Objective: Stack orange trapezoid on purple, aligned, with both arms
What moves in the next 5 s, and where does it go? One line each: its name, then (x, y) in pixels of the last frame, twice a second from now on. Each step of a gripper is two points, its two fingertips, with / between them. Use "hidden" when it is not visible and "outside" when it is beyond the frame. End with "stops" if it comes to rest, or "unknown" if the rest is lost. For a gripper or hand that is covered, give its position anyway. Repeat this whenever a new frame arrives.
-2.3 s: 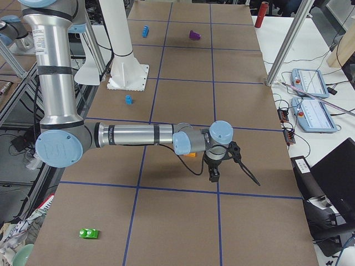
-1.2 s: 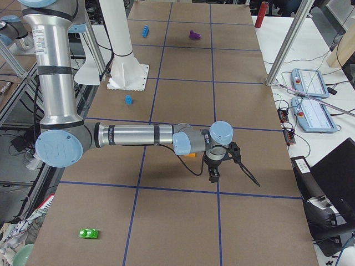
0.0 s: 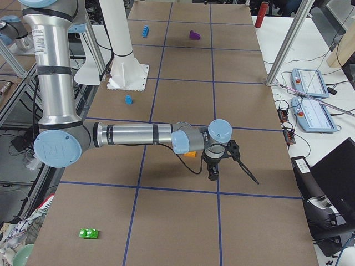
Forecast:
robot's left gripper: (208, 0)/(205, 4) (207, 0)/(205, 5) (207, 0)/(205, 4) outside/(206, 4) outside/(206, 4) (208, 4)/(205, 8) (205, 10)/(203, 15) (201, 18)/(199, 22) (198, 23)/(196, 28) (196, 25)/(194, 30) (196, 28)/(193, 33)

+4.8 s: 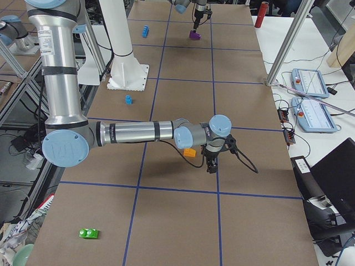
purple trapezoid block: (195, 35) (195, 35) (195, 36) (195, 38) (195, 46) (196, 54) (196, 62) (194, 70) (193, 78) stops
robot's left gripper: (196, 27)/(194, 32) (194, 30)/(192, 35) (192, 33)/(190, 38) (191, 36)/(190, 38) (196, 41)/(196, 43) (192, 57)/(192, 59) (191, 72)/(191, 74) (189, 76)/(189, 79) (188, 77)/(188, 80) (189, 76)/(188, 80) (195, 70)/(195, 77)
robot's right gripper: (203, 155)/(209, 171) (202, 154)/(208, 170) (202, 154)/(208, 170) (202, 154)/(208, 170) (203, 153)/(210, 168) (203, 152)/(210, 167) (203, 151)/(209, 167) (203, 151)/(209, 167) (203, 151)/(209, 167) (203, 151)/(209, 167) (202, 147)/(206, 162)

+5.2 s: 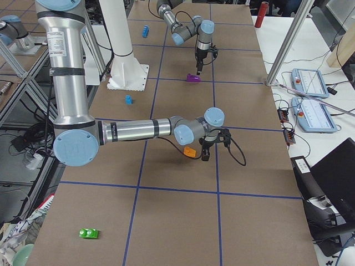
orange trapezoid block: (190, 152) (190, 152) (190, 152) (190, 152) (190, 152) (191, 148) (193, 128) (194, 104) (195, 81) (194, 77) (192, 74)
robot's left gripper: (197, 68)/(198, 75) (199, 67)/(200, 74) (199, 67)/(200, 73) (199, 67)/(200, 74) (199, 67)/(200, 74) (200, 66)/(200, 73) (205, 59)/(206, 65) (207, 48)/(206, 54) (207, 41)/(206, 48) stops
robot's right gripper: (202, 144)/(203, 159) (198, 143)/(197, 157) (194, 143)/(192, 157) (191, 145)/(189, 159) (190, 147)/(188, 159) (190, 147)/(190, 153) (200, 124)/(200, 129) (199, 97)/(200, 101) (194, 81)/(195, 85) (192, 76)/(193, 79) (191, 73)/(191, 77)

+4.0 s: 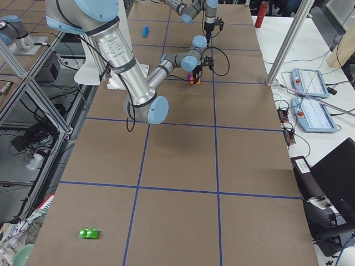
orange trapezoid block: (195, 80) (194, 77) (192, 74) stops
robot's left gripper: (207, 41)/(206, 48) (207, 40)/(206, 46) (206, 40)/(206, 46) (206, 40)/(205, 46) (206, 40)/(205, 46) (206, 40)/(205, 46) (206, 40)/(206, 46) (206, 40)/(206, 46) (206, 39)/(205, 46) (208, 31)/(206, 37) (210, 15)/(207, 20)
robot's right gripper: (194, 81)/(194, 85) (192, 76)/(193, 79) (191, 73)/(191, 77) (191, 72)/(191, 76) (190, 73)/(191, 77) (190, 74)/(190, 77) (190, 75)/(189, 78) (190, 75)/(190, 78) (192, 69)/(191, 78) (198, 82)/(199, 92) (207, 115)/(210, 128)

